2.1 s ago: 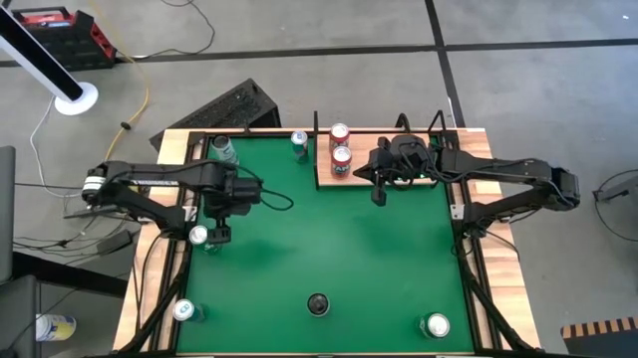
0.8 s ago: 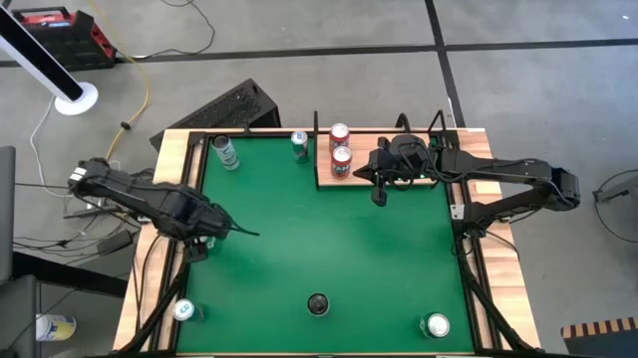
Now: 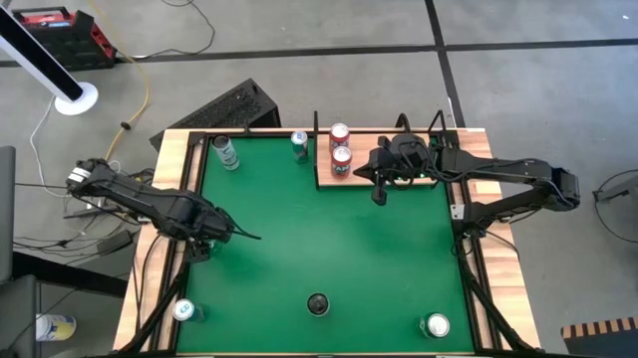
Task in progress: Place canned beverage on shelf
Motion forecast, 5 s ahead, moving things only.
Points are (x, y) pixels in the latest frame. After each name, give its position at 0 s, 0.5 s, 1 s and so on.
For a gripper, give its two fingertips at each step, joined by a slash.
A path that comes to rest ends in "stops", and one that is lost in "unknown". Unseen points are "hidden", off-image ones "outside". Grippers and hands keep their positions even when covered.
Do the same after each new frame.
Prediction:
green Sprite can: (204, 240) (204, 240) (208, 236) (266, 218) (302, 218) (317, 218) stops
robot's left gripper: (199, 225)/(202, 248) (202, 227)/(206, 249) (206, 229)/(209, 247) (276, 200)/(274, 219) (319, 203)/(313, 221) (319, 207)/(311, 227) (316, 194)/(308, 218) (286, 165)/(286, 192) (281, 179)/(285, 205) (276, 183)/(282, 207) (278, 189)/(283, 213)
robot's right gripper: (353, 173)/(353, 172) (354, 174)/(354, 173) (363, 176)/(363, 175) (385, 175)/(386, 174) (391, 182)/(391, 181) (393, 184)/(393, 183) (393, 184)/(393, 183) (366, 194)/(366, 194) (325, 210)/(325, 209) (311, 218)/(311, 217) (310, 217)/(310, 201)

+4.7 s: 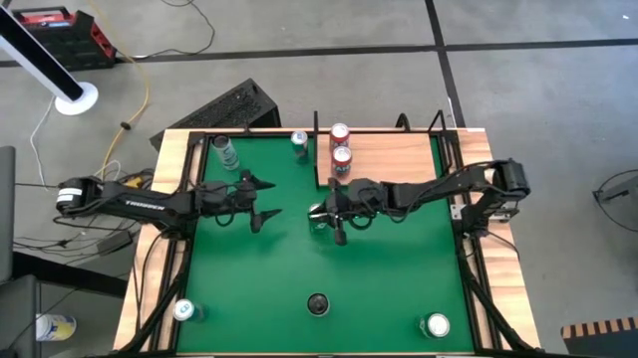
robot's left gripper: (277, 186)/(282, 209) (277, 192)/(281, 216) (267, 182)/(274, 205) (267, 182)/(274, 205) (267, 183)/(274, 206) (267, 185)/(274, 207) (267, 185)/(274, 207) (266, 186)/(271, 209) (260, 187)/(264, 210) (257, 187)/(263, 209) (255, 192)/(261, 214)
robot's right gripper: (308, 218)/(308, 213) (311, 219)/(312, 200) (314, 217)/(316, 197) (313, 223)/(315, 202) (310, 215)/(313, 194) (312, 220)/(313, 197) (314, 220)/(315, 199) (316, 223)/(318, 202) (311, 225)/(313, 204) (315, 222)/(316, 204) (327, 218)/(328, 201)

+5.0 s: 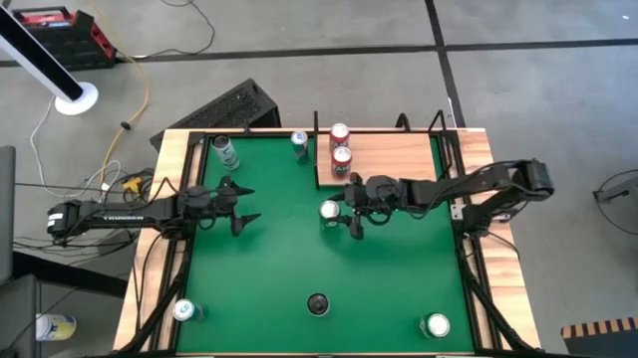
green Sprite can: (329, 214) (359, 196) (376, 167) (373, 146) (368, 139) stops
robot's right gripper: (327, 218)/(328, 201) (357, 201)/(360, 185) (377, 160)/(386, 148) (370, 139)/(379, 128) (362, 132)/(372, 123) (362, 131)/(372, 121) (362, 130)/(375, 118) (368, 147)/(379, 133) (374, 231)/(379, 214) (419, 281)/(436, 268) (435, 315)/(452, 300)

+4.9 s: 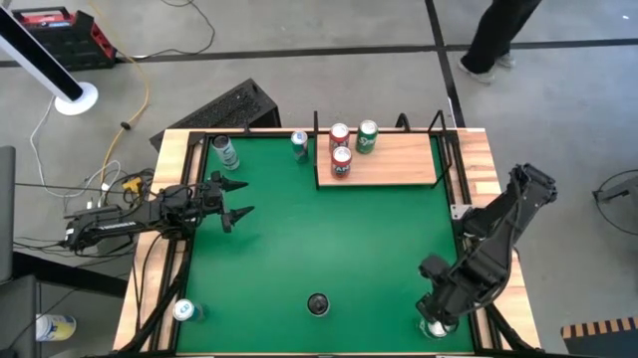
green Sprite can: (434, 325) (434, 325) (434, 325) (434, 325) (434, 325) (434, 325) (434, 325) (434, 325) (422, 313) (374, 249) (378, 174)
robot's right gripper: (434, 308)/(452, 294) (443, 327)/(457, 307) (438, 333)/(451, 310) (435, 335)/(448, 310) (432, 339)/(445, 314) (431, 338)/(445, 314) (428, 336)/(442, 312) (429, 336)/(443, 313) (422, 316)/(432, 294) (389, 249)/(393, 226) (381, 181)/(386, 163)

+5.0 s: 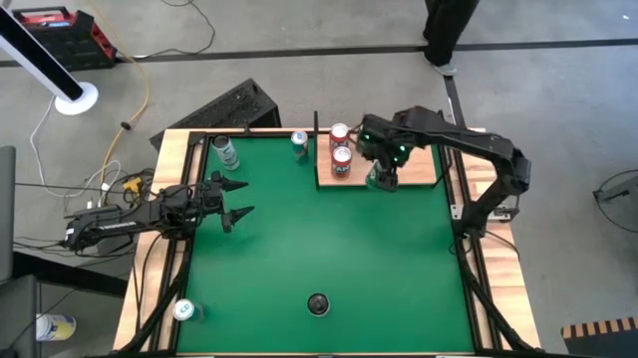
robot's right gripper: (381, 181)/(386, 163) (381, 171)/(386, 155) (378, 171)/(384, 155) (377, 172)/(383, 154) (377, 172)/(383, 154) (377, 172)/(383, 154) (373, 170)/(379, 151) (374, 170)/(380, 152) (376, 171)/(382, 153) (381, 172)/(386, 153) (388, 169)/(393, 149)

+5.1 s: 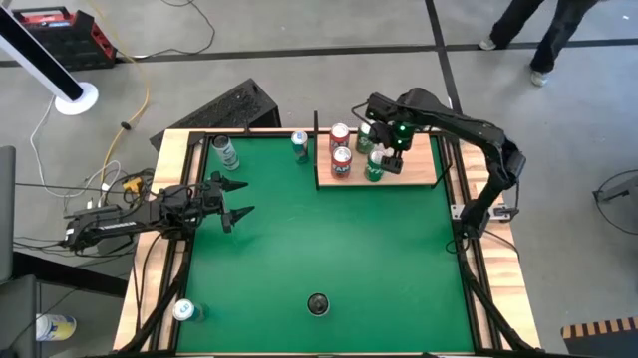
robot's left gripper: (248, 185)/(254, 207) (248, 185)/(254, 207) (248, 185)/(254, 207) (248, 185)/(254, 207) (248, 185)/(254, 207) (248, 185)/(254, 207) (248, 185)/(254, 207) (248, 185)/(254, 207) (248, 185)/(254, 207) (248, 182)/(253, 203) (246, 179)/(250, 194)
robot's right gripper: (390, 169)/(397, 149) (396, 174)/(406, 159) (396, 163)/(396, 162) (390, 160)/(390, 160) (384, 160)/(384, 160) (383, 172)/(383, 172) (376, 168)/(376, 168) (375, 168)/(375, 168) (359, 198)/(359, 197) (358, 214)/(359, 214) (359, 195)/(359, 193)

